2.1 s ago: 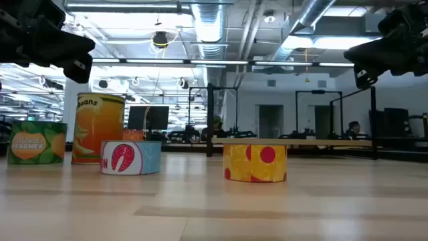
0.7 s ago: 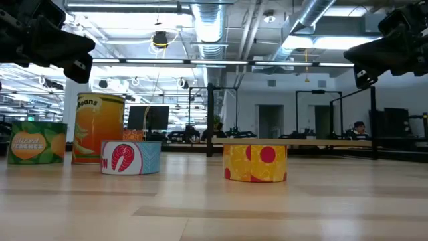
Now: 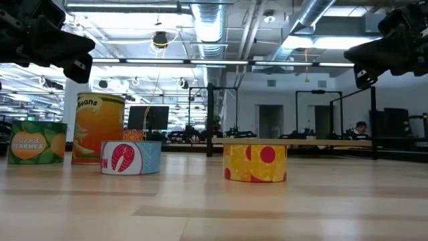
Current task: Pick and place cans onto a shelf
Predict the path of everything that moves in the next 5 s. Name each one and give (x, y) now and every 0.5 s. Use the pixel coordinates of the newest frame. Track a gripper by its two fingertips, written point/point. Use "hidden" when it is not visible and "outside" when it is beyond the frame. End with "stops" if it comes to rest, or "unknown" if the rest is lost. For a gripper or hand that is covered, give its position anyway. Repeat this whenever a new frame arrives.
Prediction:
robot's left gripper: (92, 45)/(92, 45) (92, 45)/(92, 45) (92, 45)/(92, 45) (93, 45)/(93, 45) (92, 45)/(92, 45) (92, 45)/(92, 45) (92, 45)/(92, 45) (92, 45)/(92, 45) (92, 45)/(92, 45) (93, 42)/(93, 42) (90, 1)/(90, 1)

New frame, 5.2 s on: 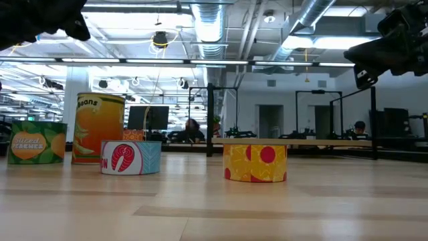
robot's left gripper: outside outside (110, 9)/(110, 9) (146, 9)/(146, 9) (183, 24)/(183, 24) (176, 47)/(176, 47) (158, 54)/(158, 54) (160, 57)/(160, 57) (163, 53)/(163, 53) stops
robot's right gripper: (351, 48)/(345, 53) (342, 56)/(338, 60) (339, 34)/(336, 38) (340, 31)/(337, 35) (339, 35)/(336, 39) (342, 10)/(337, 16) (320, 42)/(317, 45) (426, 63)/(421, 67) outside outside/(427, 80) outside

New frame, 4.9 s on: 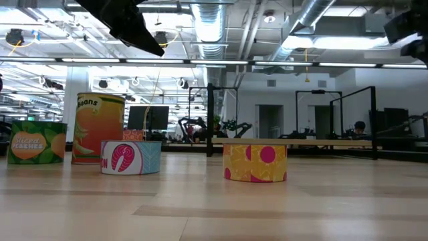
light green can: hidden hidden hidden (421, 134) (337, 96) (271, 80) (246, 95) (235, 112) (232, 119) stops
robot's left gripper: (163, 54)/(163, 54) (163, 54)/(163, 54) (163, 54)/(163, 54) (163, 54)/(163, 54) (162, 55)/(162, 55) (159, 58)/(159, 58) (158, 60)/(158, 60) (157, 60)/(157, 60) (157, 60)/(157, 60) (157, 60)/(157, 60) (154, 64)/(154, 64)
robot's right gripper: outside outside outside (421, 103)/(420, 103) (335, 81)/(334, 81) (270, 57)/(270, 57) (243, 90)/(243, 90) (235, 102)/(235, 102) (235, 102)/(235, 102) (234, 102)/(235, 102) (242, 86)/(242, 87)

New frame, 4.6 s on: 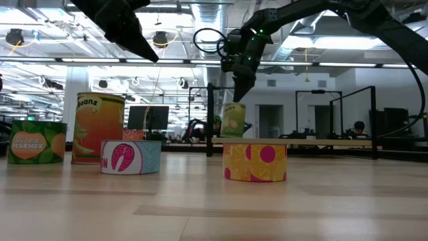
orange green beans can: (98, 129) (98, 129) (98, 129) (98, 129) (165, 131) (219, 134) (226, 134) stops
green sliced peaches can: (37, 143) (37, 143) (37, 143) (37, 143) (37, 143) (37, 143) (100, 143) (162, 144) (176, 145) stops
red-orange patterned can: (130, 145) (130, 145) (130, 145) (130, 145) (130, 145) (130, 145) (130, 145) (130, 145) (130, 145) (142, 145) (159, 145)
robot's left gripper: (157, 61)/(157, 61) (154, 64)/(154, 64) (133, 77)/(133, 77) (60, 82)/(60, 82) (145, 105)/(145, 105) (35, 99)/(35, 99) (39, 139)/(39, 139) (78, 107)/(78, 107) (109, 117)/(109, 117) (119, 141)/(119, 141) (138, 127)/(138, 127)
robot's right gripper: (234, 102)/(235, 102) (248, 73)/(248, 75) (303, 21)/(297, 27) (328, 51)/(322, 56) (325, 51)/(320, 56) (328, 51)/(321, 57) (328, 51)/(321, 56) (327, 51)/(321, 56) (327, 51)/(320, 56) (327, 51)/(320, 56) (330, 52)/(324, 57)

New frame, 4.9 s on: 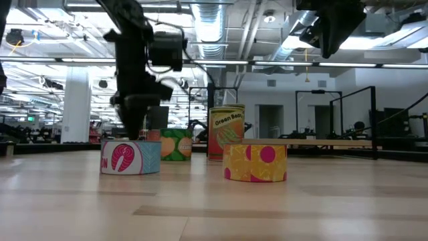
green sliced peaches can: (176, 145) (176, 145) (186, 145) (202, 146) stops
red-orange patterned can: (159, 145) (160, 145) (169, 145) (183, 145) stops
robot's left gripper: (134, 140)/(134, 140) (152, 126)/(152, 126) (165, 108)/(165, 108) (223, 86)/(223, 86) (221, 100)/(221, 100) (217, 102)/(217, 102) (191, 98)/(191, 98) (145, 123)/(145, 123) (145, 113)/(145, 113) (149, 113)/(149, 113) (150, 113)/(150, 113)
robot's right gripper: (331, 52)/(324, 57) (331, 52)/(324, 57) (331, 52)/(324, 57) (331, 52)/(324, 57) (332, 52)/(325, 57) (332, 52)/(325, 57) (342, 54)/(336, 59) (366, 90)/(360, 91) (377, 96)/(378, 95) stops

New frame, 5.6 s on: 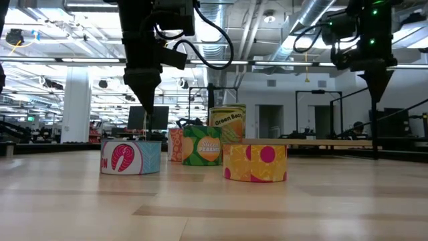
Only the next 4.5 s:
orange green beans can: (226, 134) (226, 134) (226, 134) (227, 134) (229, 134) (232, 134) (233, 134) (235, 133) (237, 115) (237, 106)
robot's left gripper: (149, 113)/(149, 113) (131, 144)/(131, 144) (142, 119)/(142, 119) (149, 85)/(149, 85) (148, 95)/(147, 95) (147, 97)/(146, 97) (146, 98)/(145, 98) (144, 100)/(144, 100) (141, 103)/(141, 104) (139, 115)/(138, 116)
robot's right gripper: (378, 101)/(378, 100) (358, 92)/(358, 93) (257, 76)/(257, 76) (241, 97)/(239, 96) (240, 110)/(237, 109) (241, 100)/(234, 98) (243, 115)/(236, 112) (244, 115)/(244, 114) (246, 90)/(245, 90) (241, 84)/(241, 84)

